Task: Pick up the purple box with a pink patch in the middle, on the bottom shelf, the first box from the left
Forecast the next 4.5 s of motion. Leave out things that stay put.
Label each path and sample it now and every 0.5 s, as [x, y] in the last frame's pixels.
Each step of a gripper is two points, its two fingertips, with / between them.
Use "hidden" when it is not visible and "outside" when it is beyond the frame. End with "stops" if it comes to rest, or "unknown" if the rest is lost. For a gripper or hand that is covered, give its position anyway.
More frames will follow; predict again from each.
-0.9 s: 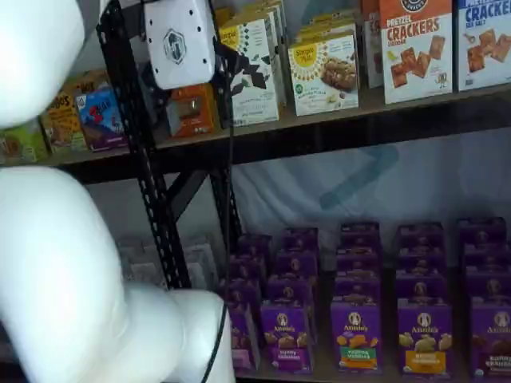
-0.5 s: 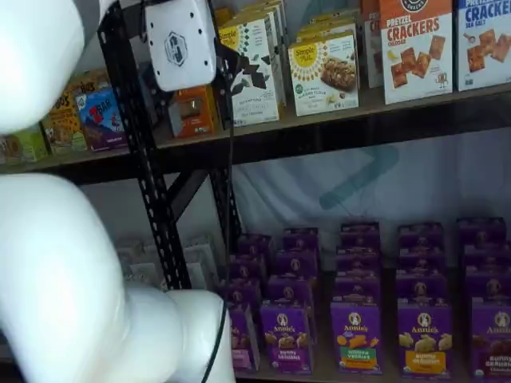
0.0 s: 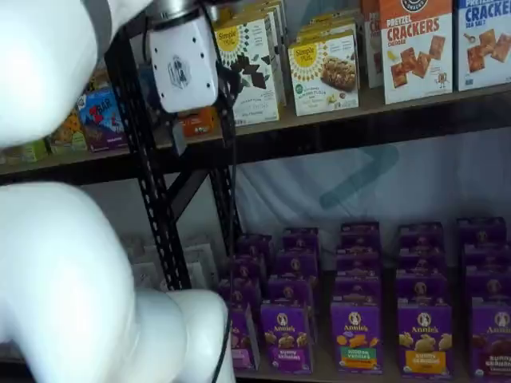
gripper: [182, 147]/[226, 141] [191, 182]/[233, 178] [200, 216]/[239, 216] [208, 257]/[244, 256] [210, 295]/[245, 296] [210, 322]/[244, 324] [211, 340]/[243, 341] [214, 347]/[244, 347] [219, 341]/[248, 340] [229, 328]/[257, 328]

